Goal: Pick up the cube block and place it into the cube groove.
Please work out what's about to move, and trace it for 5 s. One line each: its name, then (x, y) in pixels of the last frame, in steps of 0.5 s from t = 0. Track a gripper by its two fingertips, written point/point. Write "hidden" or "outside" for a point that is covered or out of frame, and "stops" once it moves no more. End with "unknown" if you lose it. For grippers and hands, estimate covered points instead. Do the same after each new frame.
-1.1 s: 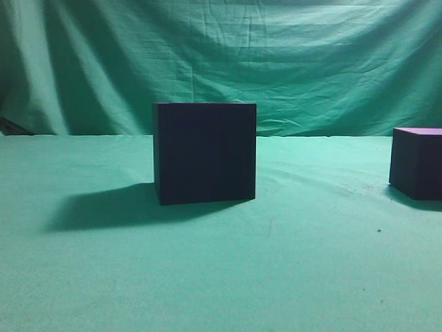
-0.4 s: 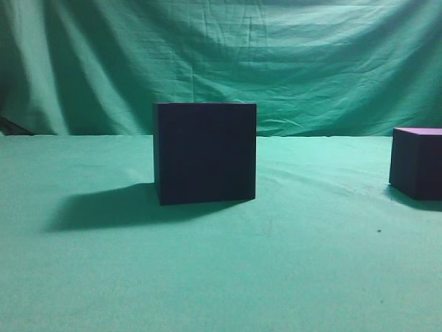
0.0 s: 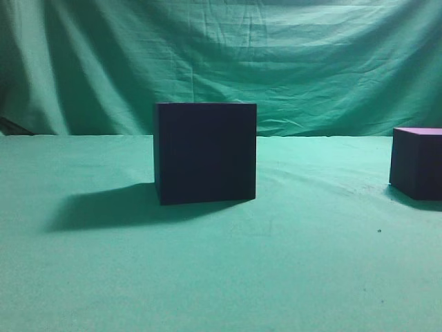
small purple cube: (428, 163) (428, 163) (428, 163) (428, 163) (428, 163) (428, 163) (426, 163) (401, 85) (267, 50) (200, 49) (200, 73)
black robot gripper: outside outside outside outside (421, 100)/(441, 100) (392, 125)/(441, 125) (399, 155)/(441, 155) (371, 81)/(437, 81) (234, 42)/(305, 47) (166, 39)/(237, 45) (164, 62)/(233, 67)

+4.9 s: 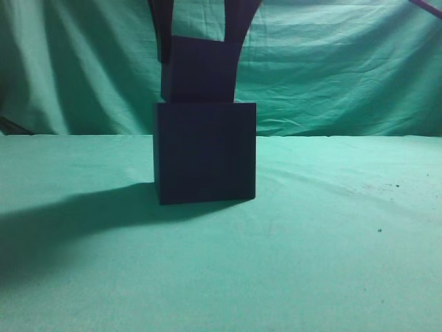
small purple cube: (200, 73) (200, 74) (202, 79) (206, 87) (209, 95) (212, 101) hidden hidden hidden hidden hidden
black robot gripper: (164, 62)/(233, 66) (165, 64)/(234, 68) (167, 68)/(236, 72) (170, 75)/(240, 79) (173, 83)/(244, 86) (172, 76)/(244, 79) (161, 37)/(233, 43) outside outside outside outside

